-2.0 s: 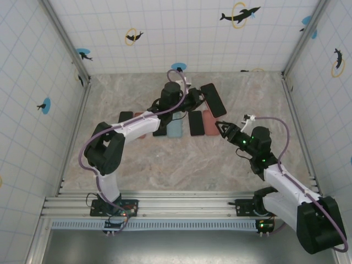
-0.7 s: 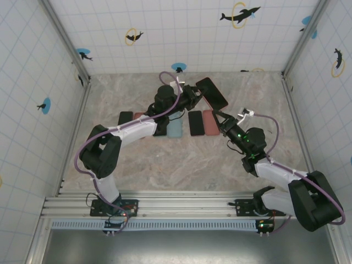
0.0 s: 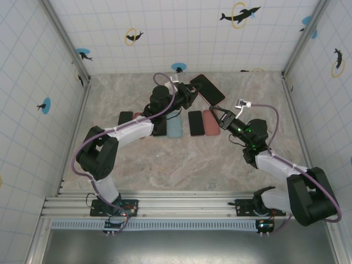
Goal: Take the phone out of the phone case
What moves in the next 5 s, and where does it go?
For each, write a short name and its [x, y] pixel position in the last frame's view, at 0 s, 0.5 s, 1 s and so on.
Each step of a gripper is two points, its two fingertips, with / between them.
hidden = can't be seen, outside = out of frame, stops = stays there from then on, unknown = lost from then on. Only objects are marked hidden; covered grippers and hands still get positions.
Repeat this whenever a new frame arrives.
black smartphone: [208, 90] [206, 93] [204, 98] [202, 104] [199, 111] [197, 108] [196, 106] [195, 103] [196, 100] [197, 98] [199, 101]
pink phone case: [208, 91] [206, 93] [204, 98] [202, 105] [199, 111] [197, 108] [196, 106] [195, 103] [196, 100] [197, 98] [199, 101]
robot's left gripper: [203, 87]/[203, 86] [201, 88]/[201, 87] [200, 90]/[200, 89] [200, 100]/[200, 101] [198, 105]/[198, 106] [197, 104]/[197, 105] [196, 101]/[196, 101] [195, 97]/[195, 98] [196, 95]/[196, 96] [197, 93]/[197, 94] [199, 98]/[199, 98]
robot's right gripper: [211, 107]/[211, 107] [209, 110]/[210, 111] [213, 114]/[218, 112] [208, 125]/[213, 119] [203, 131]/[204, 126] [201, 129]/[202, 126] [200, 126]/[201, 124] [198, 121]/[199, 119] [199, 119]/[200, 117] [201, 116]/[202, 114] [205, 112]/[206, 109]

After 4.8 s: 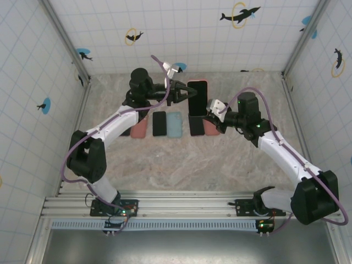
black smartphone: [197, 98] [201, 106] [201, 101] [200, 96] stops
pink phone case: [197, 98] [201, 106] [201, 101] [200, 96] stops
robot's left gripper: [198, 93]/[197, 94] [201, 102]/[201, 103] [200, 93]/[200, 94] [197, 89]/[197, 89] stops
robot's right gripper: [202, 116]/[203, 114] [206, 106]/[207, 103] [214, 111]/[219, 106] [218, 108]/[222, 106] [216, 107]/[219, 106] [217, 105]/[221, 104] [217, 105]/[220, 104] [215, 106]/[218, 105] [217, 104]/[219, 104] [213, 107]/[216, 106] [209, 107]/[210, 107]

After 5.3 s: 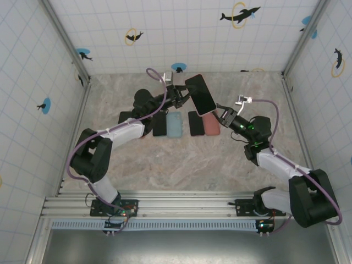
black smartphone: [200, 95] [202, 97] [202, 98] [201, 99] [201, 99] [201, 99] [209, 91] [208, 86] [204, 83] stops
pink phone case: [200, 95] [202, 97] [202, 98] [201, 99] [201, 99] [201, 99] [209, 91] [208, 87] [205, 84] stops
robot's left gripper: [197, 89]/[197, 88] [198, 93]/[198, 90] [199, 93]/[199, 89] [199, 90]/[199, 89] [200, 90]/[200, 89] [200, 92]/[200, 88] [197, 96]/[199, 90] [203, 104]/[204, 97] stops
robot's right gripper: [209, 105]/[209, 105] [211, 106]/[211, 106] [211, 105]/[211, 106] [209, 108]/[209, 108] [205, 107]/[205, 108] [206, 105]/[206, 106] [212, 98]/[212, 98] [211, 92]/[211, 92] [207, 92]/[207, 92] stops

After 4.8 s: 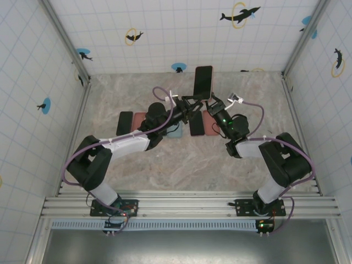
black smartphone: [203, 83] [203, 82] [206, 81] [203, 82] [202, 85] [202, 87] [203, 86] [205, 87] [212, 96] [220, 104] [228, 112]
pink phone case: [203, 84] [203, 83] [206, 81] [204, 82] [202, 86] [202, 89] [207, 90] [220, 94] [236, 98] [244, 105] [252, 112]
robot's left gripper: [202, 103]/[202, 97] [203, 102]/[203, 96] [203, 104]/[203, 98] [203, 101]/[203, 97] [202, 100]/[202, 96] [201, 94]/[201, 92] [202, 94]/[202, 93] [201, 93]/[201, 92] [212, 105]/[213, 104] [229, 121]/[229, 120] [232, 121]/[233, 120]
robot's right gripper: [205, 92]/[205, 92] [205, 91]/[206, 92] [208, 90]/[208, 90] [206, 91]/[206, 91] [204, 92]/[204, 92] [204, 96]/[204, 96] [207, 97]/[207, 97] [220, 101]/[221, 102] [240, 104]/[241, 104] [259, 114]/[260, 115] [259, 120]/[260, 120]

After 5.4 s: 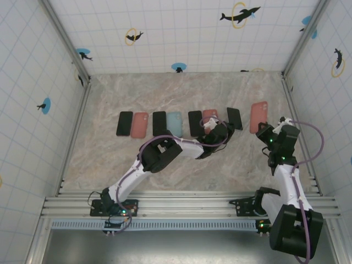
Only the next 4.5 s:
pink phone case: [259, 117] [257, 121] [256, 126] [254, 125] [252, 122] stops
robot's left gripper: [234, 125]/[235, 124] [237, 127]/[239, 124] [235, 131]/[241, 124] [233, 132]/[241, 126] [230, 133]/[241, 127] [230, 127]/[241, 122] [224, 112]/[238, 109] [188, 114]/[204, 113] [139, 120]/[156, 120] [112, 145]/[129, 142]
robot's right gripper: [259, 123]/[260, 124] [262, 126]/[263, 127] [258, 130]/[259, 131] [255, 130]/[256, 131] [254, 125]/[255, 126] [251, 123]/[255, 125] [255, 122]/[261, 124] [252, 120]/[261, 121] [231, 123]/[248, 120] [240, 138]/[259, 138]

